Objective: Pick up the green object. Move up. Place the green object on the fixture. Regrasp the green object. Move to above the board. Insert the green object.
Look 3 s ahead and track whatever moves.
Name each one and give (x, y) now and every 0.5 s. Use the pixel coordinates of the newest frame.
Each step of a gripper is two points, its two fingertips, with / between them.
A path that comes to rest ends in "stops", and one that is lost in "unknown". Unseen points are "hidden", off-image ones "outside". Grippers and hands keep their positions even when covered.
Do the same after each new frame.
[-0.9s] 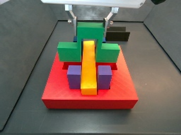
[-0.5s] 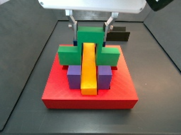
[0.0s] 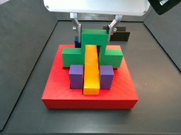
green arch-shaped block: (93, 50) (92, 49) (90, 52) (90, 54) (91, 56) (91, 60) (91, 63)
gripper: (101, 41)/(86, 40) (100, 40)/(86, 40) (97, 44)/(83, 43) (97, 47)/(83, 46) (99, 49)/(85, 49) (99, 54)/(86, 53) (98, 57)/(85, 57)

